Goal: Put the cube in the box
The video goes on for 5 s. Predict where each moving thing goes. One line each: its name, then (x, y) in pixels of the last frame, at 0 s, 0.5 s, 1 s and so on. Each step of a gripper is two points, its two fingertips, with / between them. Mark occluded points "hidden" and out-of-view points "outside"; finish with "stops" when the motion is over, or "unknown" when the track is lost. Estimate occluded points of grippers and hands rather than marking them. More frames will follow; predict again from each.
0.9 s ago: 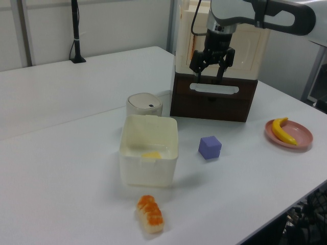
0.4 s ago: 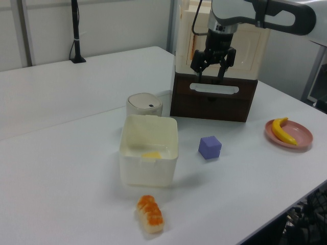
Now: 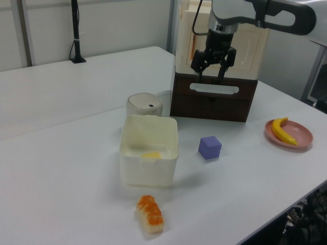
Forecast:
purple cube: (210, 148) (210, 148) (210, 148) (210, 148) (210, 148) (210, 148) (210, 148) (210, 148) (210, 148) (208, 144) (195, 117)
gripper: (220, 78)/(199, 82) (220, 78)/(199, 82) (221, 78)/(199, 82) (217, 96)/(196, 99) (237, 113)/(217, 117) (230, 123)/(211, 127) (219, 133)/(201, 138) (218, 136)/(200, 141) (219, 145)/(201, 150) (214, 145)/(203, 148) (200, 111)/(188, 113)

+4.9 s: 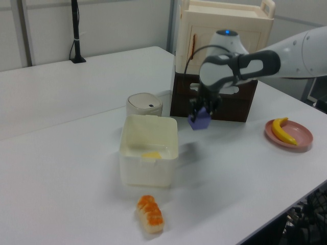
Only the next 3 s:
purple cube: (199, 118) (178, 113) (159, 124) (146, 146) (140, 148) stops
gripper: (205, 118)/(193, 120) (180, 108)/(167, 108) (166, 113)/(153, 114) (164, 113)/(143, 117) (182, 109)/(162, 115) (224, 87)/(202, 89) (227, 84)/(205, 86)

